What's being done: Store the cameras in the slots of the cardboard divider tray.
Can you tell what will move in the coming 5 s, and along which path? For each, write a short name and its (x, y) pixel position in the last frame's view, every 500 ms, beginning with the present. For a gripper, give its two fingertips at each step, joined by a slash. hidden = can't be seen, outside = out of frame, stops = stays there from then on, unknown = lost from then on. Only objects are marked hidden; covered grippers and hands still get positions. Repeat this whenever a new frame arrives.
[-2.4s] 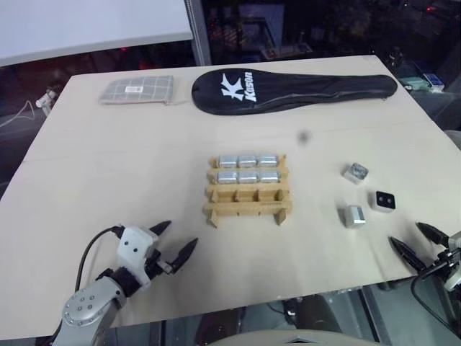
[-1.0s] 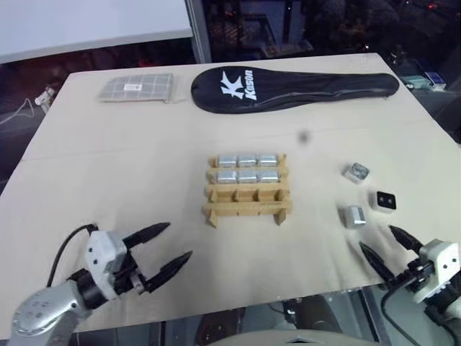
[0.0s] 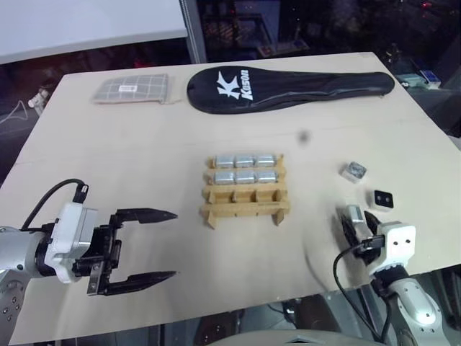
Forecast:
small silver camera: (354, 215) (333, 197) (261, 159) (226, 177) (214, 188) (214, 195) stops
black-faced silver camera: (382, 200) (374, 197) hidden (376, 199) (376, 199) (376, 199) (376, 199) (376, 199) (375, 198) (370, 187) (365, 175)
left gripper: (178, 216)/(176, 272) (173, 210)/(172, 263) (141, 209)/(145, 258) (119, 214)/(127, 263) (112, 215)/(120, 264) (114, 214)/(122, 262) (133, 207)/(139, 254) (165, 195)/(164, 242) (196, 184)/(190, 231) (196, 180)/(193, 224) (196, 173)/(195, 215)
right gripper: (342, 214)/(364, 210) (325, 200)/(336, 190) (256, 167)/(260, 151) (223, 186)/(226, 168) (212, 195)/(215, 178) (213, 201)/(215, 185) (249, 199)/(256, 185) (307, 194)/(325, 183) (365, 189)/(393, 182) (360, 188)/(383, 179) (354, 181)/(373, 167)

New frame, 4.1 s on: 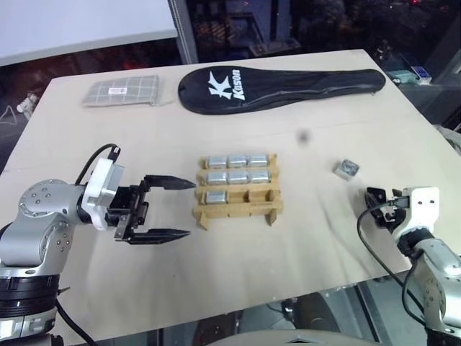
black-faced silver camera: (375, 197) (369, 185) (364, 172) (261, 189) (232, 191) (230, 194) (232, 197) (235, 191) (239, 185) (242, 182) (243, 187)
left gripper: (197, 185)/(191, 232) (196, 178)/(193, 222) (196, 172)/(196, 213) (217, 139)/(228, 167) (228, 166)/(236, 193) (232, 177)/(235, 188) (233, 180)/(236, 191) (236, 176)/(239, 188) (239, 172)/(242, 186) (242, 171)/(246, 185) (240, 165)/(243, 189)
right gripper: (365, 193)/(392, 189) (359, 187)/(381, 177) (353, 180)/(371, 165) (258, 199)/(258, 174) (230, 201)/(228, 176) (231, 204)/(229, 177) (233, 206)/(228, 164) (277, 221)/(276, 180) (321, 235)/(324, 195) (354, 247)/(360, 206) (350, 235)/(360, 198)

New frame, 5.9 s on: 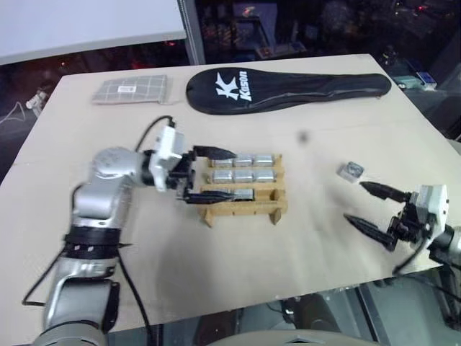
small silver camera: (351, 172) (352, 169) (354, 166) (357, 164) (358, 160) (329, 155) (281, 171) (260, 183) (263, 184) (267, 186) (267, 189)
left gripper: (237, 156)/(238, 196) (215, 160)/(217, 205) (202, 160)/(207, 206) (189, 161)/(198, 207) (191, 164)/(199, 210) (192, 165)/(198, 211) (188, 167)/(196, 212) (185, 169)/(194, 214) (184, 170)/(193, 214) (179, 173)/(191, 216) (170, 186)/(187, 223)
right gripper: (343, 215)/(359, 182) (343, 198)/(361, 172) (342, 187)/(360, 165) (341, 177)/(360, 157) (348, 167)/(362, 155) (321, 162)/(329, 149) (275, 180)/(278, 163) (256, 192)/(258, 175) (260, 192)/(261, 176) (270, 195)/(271, 177) (288, 201)/(288, 178)

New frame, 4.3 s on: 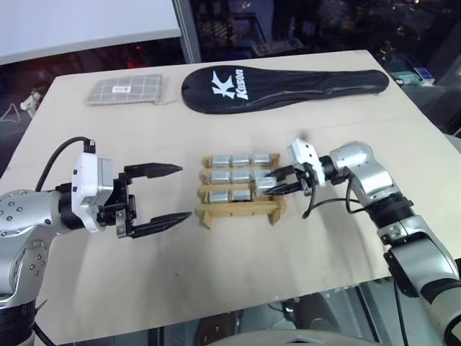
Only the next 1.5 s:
left gripper: (183, 168)/(192, 213) (174, 181)/(188, 220) (165, 194)/(185, 227) (151, 210)/(180, 233)
right gripper: (263, 192)/(264, 176) (281, 199)/(281, 178) (298, 205)/(298, 179) (323, 208)/(326, 182)

